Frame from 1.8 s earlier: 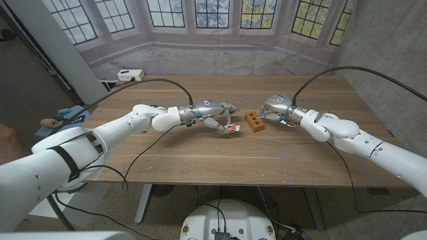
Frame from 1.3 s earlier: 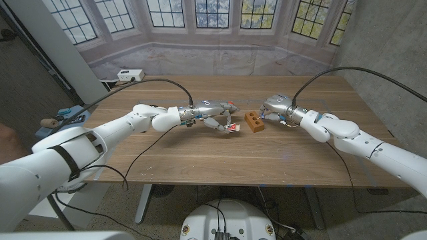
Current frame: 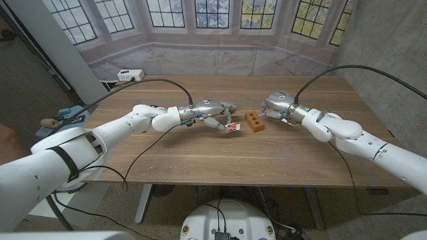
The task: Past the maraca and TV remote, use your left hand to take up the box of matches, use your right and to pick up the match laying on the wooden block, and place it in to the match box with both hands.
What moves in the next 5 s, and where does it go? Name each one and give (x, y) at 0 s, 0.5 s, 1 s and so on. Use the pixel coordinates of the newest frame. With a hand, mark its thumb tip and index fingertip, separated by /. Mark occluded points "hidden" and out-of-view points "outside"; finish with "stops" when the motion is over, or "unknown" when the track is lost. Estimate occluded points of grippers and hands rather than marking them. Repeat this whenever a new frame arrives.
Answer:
red and white matchbox: (233, 127) (233, 126) (234, 126) (235, 124) (237, 122) (238, 119) (240, 117) (241, 114) (242, 111) (242, 110) (243, 108)
wooden match: (262, 115) (262, 112) (263, 109) (265, 105) (266, 101) (267, 99) stops
left robot hand: (228, 130)/(230, 124) (229, 129)/(230, 123) (229, 129)/(230, 123) (231, 128)/(231, 122) (232, 126)/(233, 120) (234, 123)/(234, 117) (235, 121)/(236, 114) (236, 118)/(237, 112) (238, 116)/(238, 109) (238, 114)/(238, 108) (239, 112)/(238, 106)
right robot hand: (262, 114)/(263, 112) (263, 112)/(264, 110) (265, 108)/(265, 105) (266, 105)/(267, 102) (268, 101)/(269, 99) (269, 98)/(271, 95) (270, 97)/(271, 94) stops

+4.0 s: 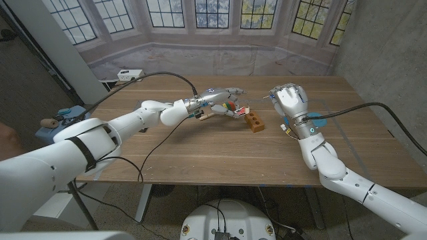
red and white matchbox: (242, 111) (242, 110) (243, 108) (244, 105) (244, 104) (245, 104) (248, 102) stops
left robot hand: (238, 116)/(238, 109) (238, 114)/(238, 108) (239, 112)/(238, 106) (239, 110)/(239, 103) (240, 109)/(239, 102) (241, 108)/(241, 102) (243, 107)/(243, 100) stops
right robot hand: (270, 97)/(270, 94) (269, 96)/(269, 93) (269, 95)/(268, 92) (268, 95)/(267, 92) (267, 94)/(266, 91) stops

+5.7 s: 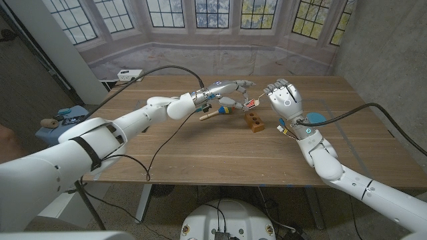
wooden match: (262, 95) (261, 95) (261, 96) (260, 97) (259, 97) (259, 98) (258, 98) (257, 99) stops
right robot hand: (266, 94)/(264, 91) (265, 95)/(263, 91) (264, 95)/(262, 92) (263, 96)/(261, 93) (263, 97)/(261, 93) (262, 97)/(260, 94) (261, 97)/(259, 94) (260, 97)/(258, 94) (259, 98)/(257, 94) (257, 98)/(255, 94) (255, 100)/(254, 95)

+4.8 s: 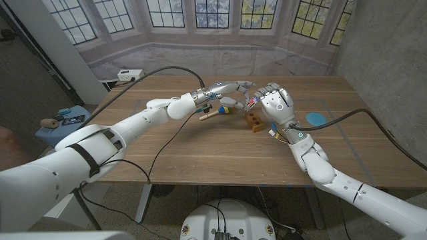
right robot hand: (256, 99)/(254, 95) (255, 100)/(254, 95) (255, 99)/(254, 95) (255, 99)/(254, 94) (256, 98)/(254, 93) (257, 97)/(255, 91) (258, 97)/(256, 90) (258, 97)/(256, 89) (262, 95)/(259, 87) (263, 93)/(261, 84) (264, 91)/(263, 82)

